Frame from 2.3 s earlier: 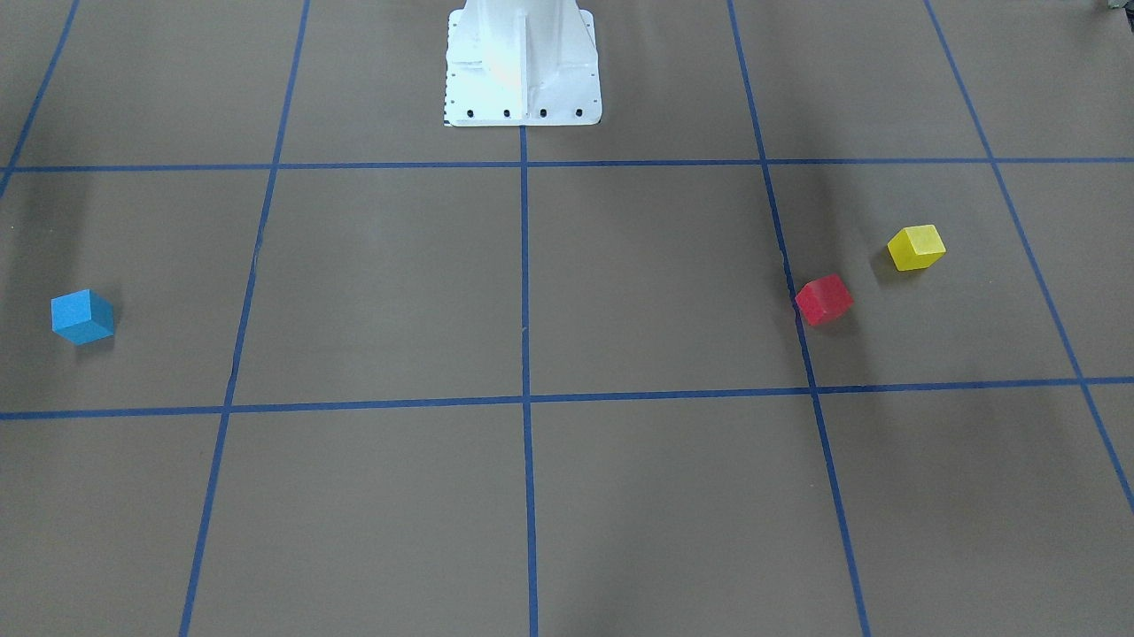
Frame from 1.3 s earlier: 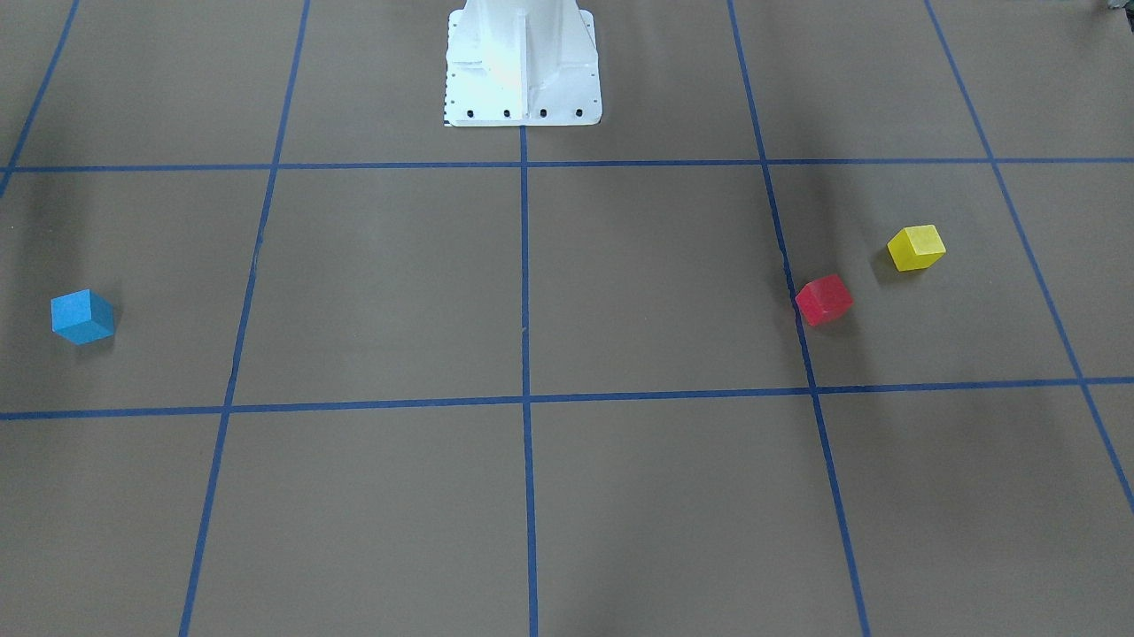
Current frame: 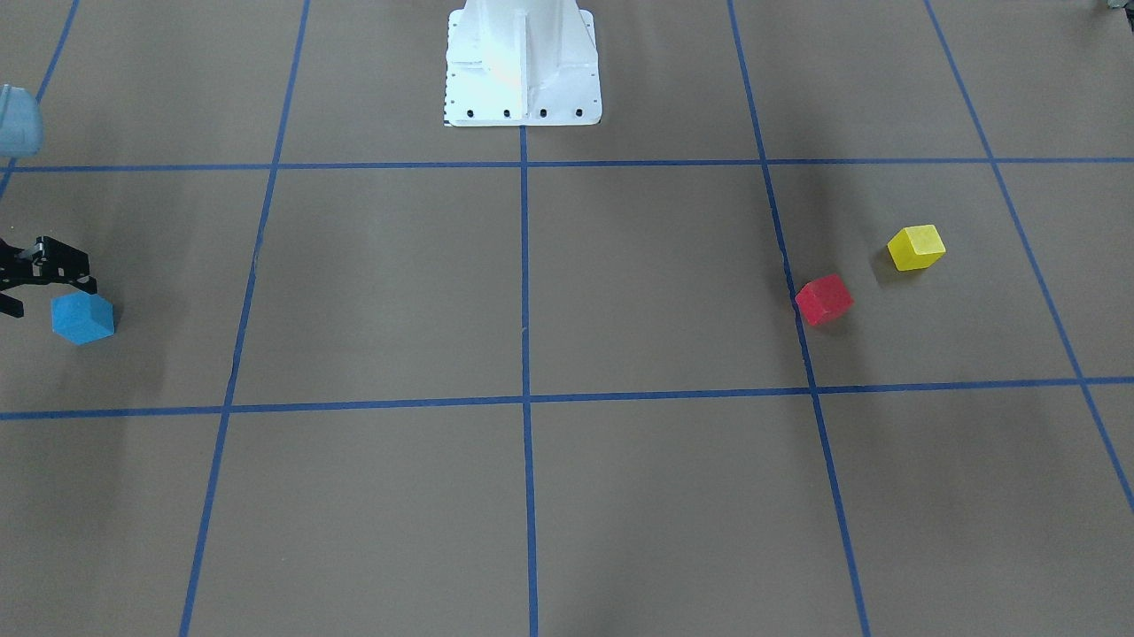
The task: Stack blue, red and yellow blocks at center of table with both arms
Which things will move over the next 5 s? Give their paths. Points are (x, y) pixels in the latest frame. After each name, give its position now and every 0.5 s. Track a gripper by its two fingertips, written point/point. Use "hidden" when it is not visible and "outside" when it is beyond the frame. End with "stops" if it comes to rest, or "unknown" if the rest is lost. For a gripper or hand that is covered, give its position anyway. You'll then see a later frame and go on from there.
blue block: (82, 317) (82, 317) (82, 317) (131, 317) (215, 317) (300, 317) (414, 317) (510, 317) (515, 316) (521, 315) (524, 315)
robot's right gripper: (90, 288)/(23, 311) (100, 299)/(34, 318) (118, 310)/(52, 329) (119, 321)/(74, 334) (119, 327)/(79, 339) (254, 332)/(210, 341) (472, 337)/(431, 339) (532, 328)/(495, 329) (539, 324)/(504, 324) (545, 324)/(507, 325) (560, 323)/(496, 325)

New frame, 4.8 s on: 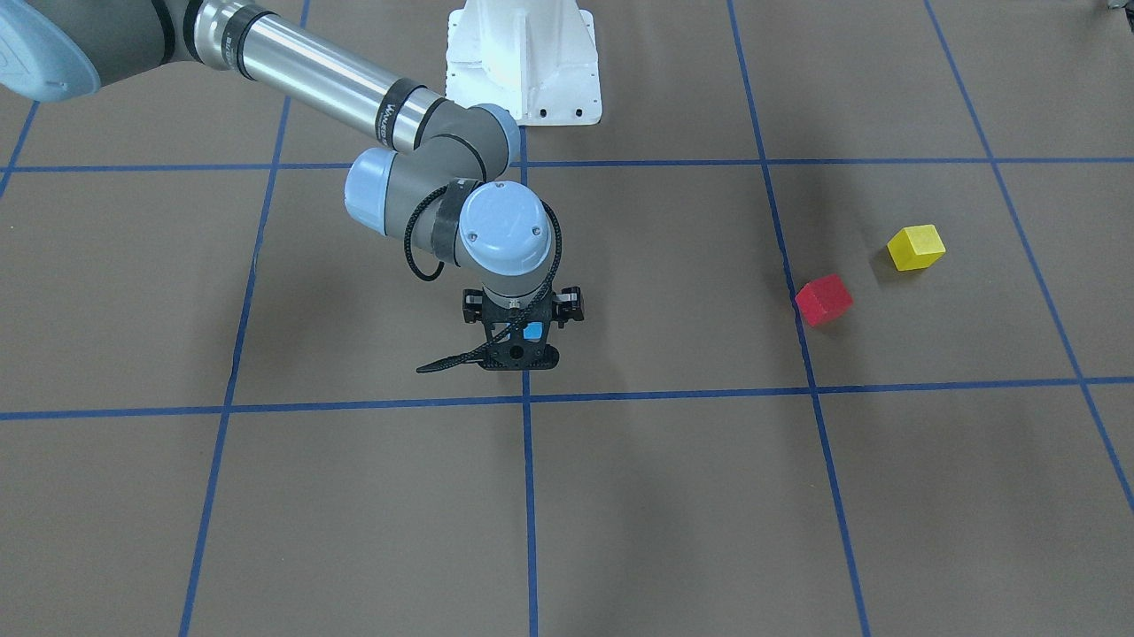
red block: (822, 299) (822, 299) (822, 299) (822, 299) (822, 299) (822, 299) (764, 296) (671, 290) (578, 285) (539, 291) (525, 302)
robot's left gripper: outside outside/(1102, 258) (963, 267)/(904, 282) (874, 284)/(822, 302) (856, 292)/(804, 309) (848, 300)/(802, 315) (838, 290)/(806, 299) (775, 269)/(736, 276) (598, 280)/(558, 283) (549, 308)/(510, 305) (544, 315)/(506, 311)
robot's right gripper: (558, 323)/(496, 324) (529, 341)/(459, 341) (402, 378)/(326, 384) (348, 381)/(271, 390) (341, 381)/(265, 389) (341, 381)/(264, 389) (342, 379)/(265, 388) (336, 373)/(259, 382) (282, 365)/(204, 371) (196, 366)/(117, 369) (170, 367)/(90, 370)

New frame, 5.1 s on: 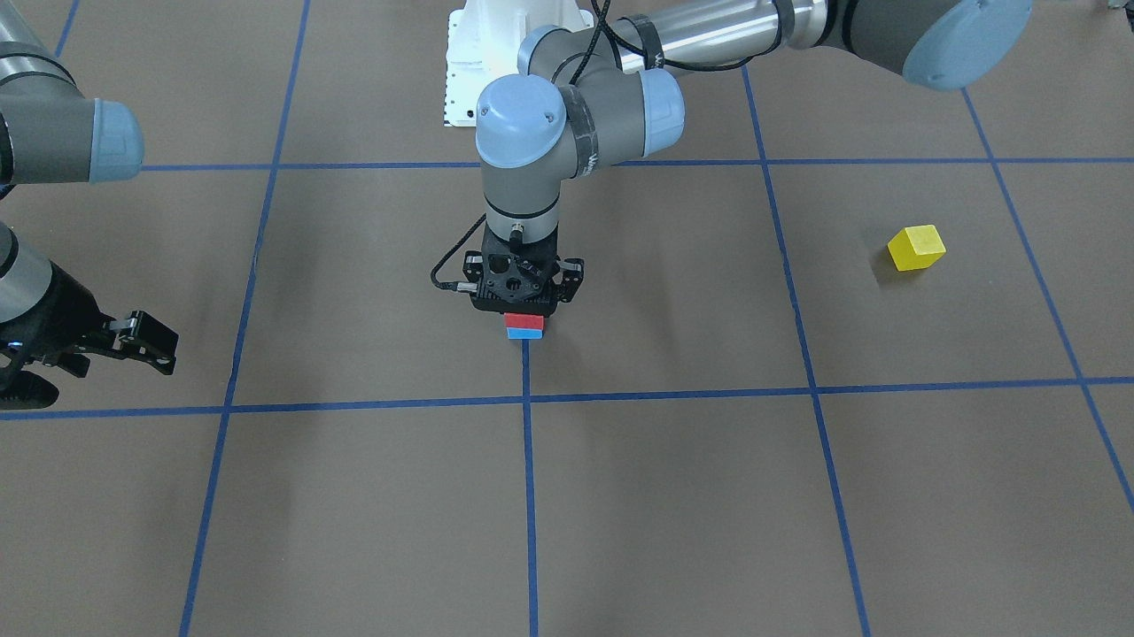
robot's left gripper: (543, 316)/(505, 313) (541, 316)/(503, 314) (552, 313)/(493, 309) (568, 269)/(496, 262) (773, 229)/(701, 223) (935, 250)/(871, 239) (971, 257)/(911, 248) (988, 257)/(928, 253) (986, 257)/(927, 257) (968, 254)/(910, 254) (961, 253)/(904, 253)

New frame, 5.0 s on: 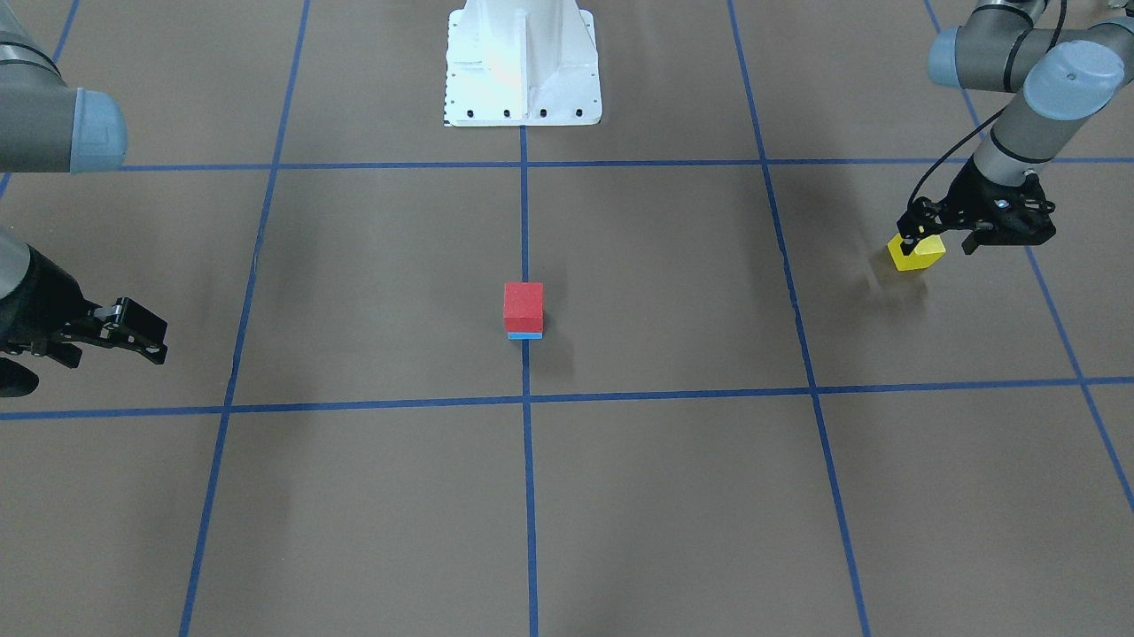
yellow block: (916, 248) (916, 248) (892, 244) (829, 234) (766, 225) (696, 228) (619, 248) (541, 267) (521, 277) (522, 284) (523, 290)
robot's left gripper: (962, 253)/(905, 253) (954, 251)/(898, 251) (943, 252)/(899, 252) (934, 233)/(900, 232) (853, 227)/(814, 228) (676, 218)/(630, 216) (564, 243)/(519, 240) (538, 290)/(495, 288) stops

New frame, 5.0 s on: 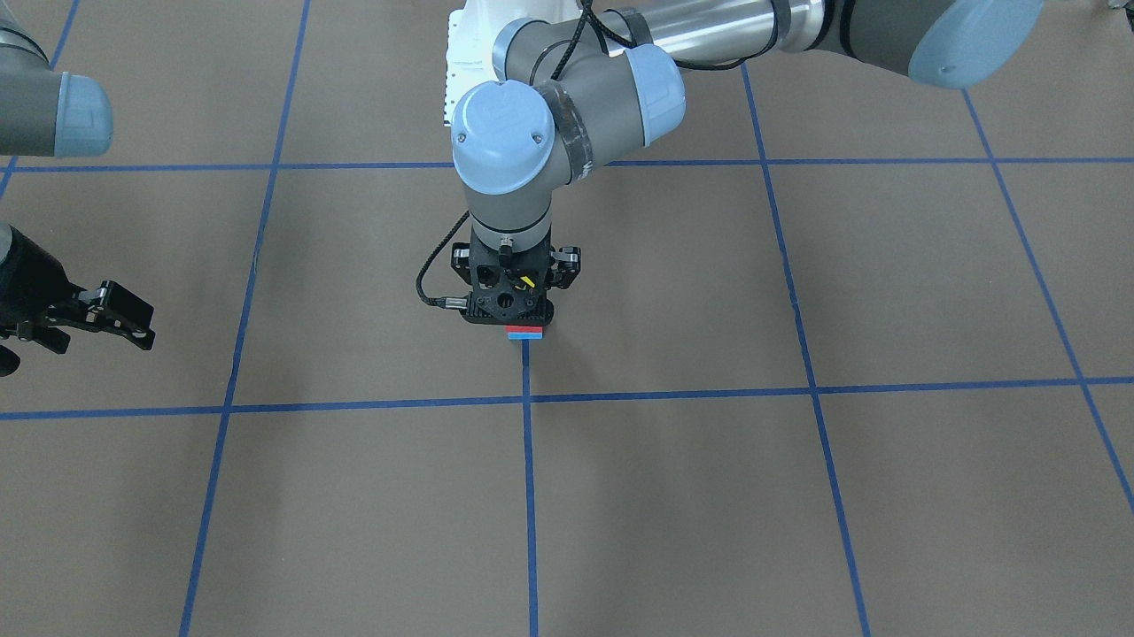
robot's left gripper: (540, 296)/(499, 294) (542, 297)/(500, 295) (557, 294)/(487, 290) (620, 258)/(542, 250) (916, 258)/(837, 253) outside/(1111, 270) outside outside outside outside outside
robot's right gripper: (149, 343)/(70, 347) (149, 343)/(70, 347) (149, 343)/(70, 348) (139, 345)/(58, 350) (111, 357)/(26, 363) outside outside outside outside outside outside

